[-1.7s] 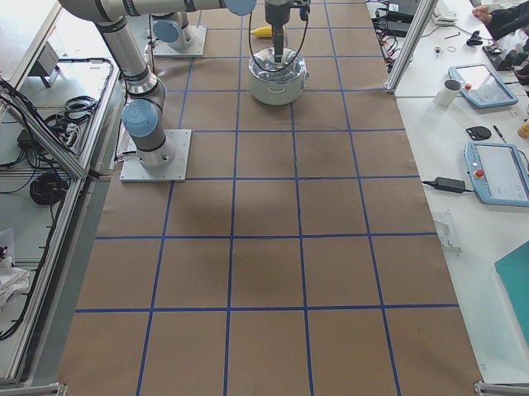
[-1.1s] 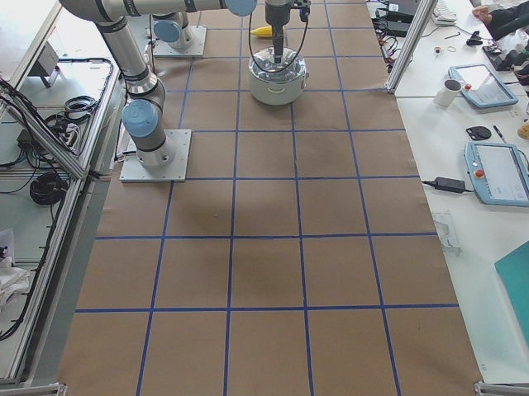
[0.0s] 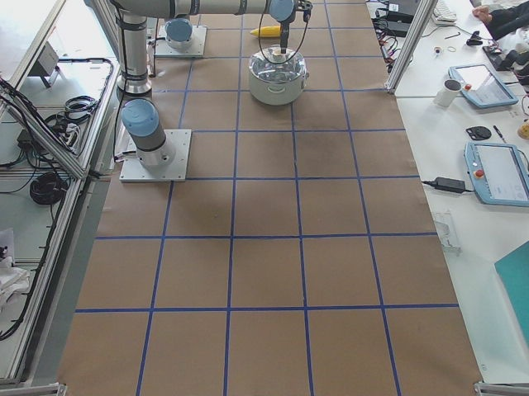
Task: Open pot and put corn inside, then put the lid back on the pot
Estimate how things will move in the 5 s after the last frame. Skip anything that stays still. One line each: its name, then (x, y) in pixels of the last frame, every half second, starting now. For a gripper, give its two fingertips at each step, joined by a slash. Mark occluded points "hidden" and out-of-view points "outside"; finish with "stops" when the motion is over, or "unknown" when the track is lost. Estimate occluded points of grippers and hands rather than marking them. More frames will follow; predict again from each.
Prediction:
glass pot lid: (277, 64) (277, 64) (277, 64) (279, 61) (282, 56) (285, 51) (282, 64) (276, 77) (267, 79) stops
yellow corn cob: (267, 31) (267, 31) (267, 31) (267, 31) (268, 31) (269, 31) (272, 23) (274, 18) (271, 25) (274, 42) (282, 50)
robot's left gripper: outside/(286, 2) (279, 14)/(280, 24) (278, 20)/(279, 30) (274, 25)/(276, 35) (275, 26)/(277, 35) (278, 28)/(278, 32) (272, 23)/(272, 26) (277, 17)/(277, 20) (284, 24)/(283, 28) (284, 41)/(283, 46) (293, 50)/(293, 54)
robot's right gripper: (285, 40)/(284, 53) (280, 48)/(279, 61) (280, 53)/(279, 63) (280, 55)/(279, 62) (282, 50)/(280, 57) (287, 39)/(285, 47) (287, 59)/(287, 68) (280, 64)/(280, 74) (269, 67)/(270, 76) stops

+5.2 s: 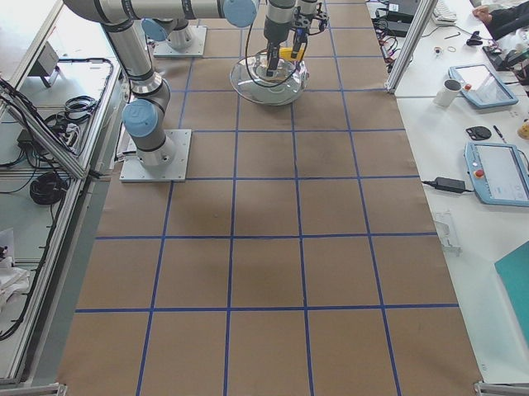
glass pot lid: (266, 79) (266, 79) (266, 79) (266, 79) (270, 79) (273, 79) (275, 76) (276, 68) (278, 61) stops
yellow corn cob: (285, 54) (286, 56) (286, 58) (286, 61) (283, 65) (279, 70) stops
robot's left gripper: (294, 53)/(294, 57) (295, 54)/(295, 58) (290, 57)/(290, 61) (296, 60)/(297, 64) (296, 58)/(297, 67) (298, 52)/(300, 62) (305, 25)/(306, 36) outside outside outside outside
robot's right gripper: (269, 67)/(270, 76) (269, 67)/(270, 76) (270, 67)/(270, 76) (270, 66)/(270, 76) (270, 66)/(270, 76) (271, 67)/(272, 76) (279, 61)/(279, 69) (280, 48)/(279, 56) (280, 45)/(279, 52) (281, 51)/(279, 57) (280, 53)/(279, 59)

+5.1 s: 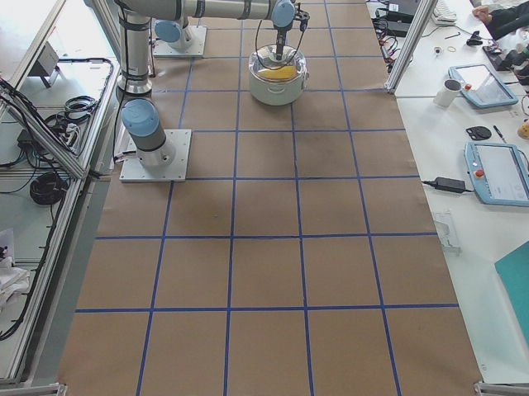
robot's right gripper: (280, 53)/(279, 60) (280, 54)/(279, 60) (281, 54)/(280, 61) (282, 54)/(281, 61) (283, 50)/(281, 61) (285, 41)/(283, 54) (275, 23)/(273, 37) (270, 24)/(270, 38) (281, 36)/(283, 51) (288, 48)/(290, 64) (286, 49)/(289, 65)

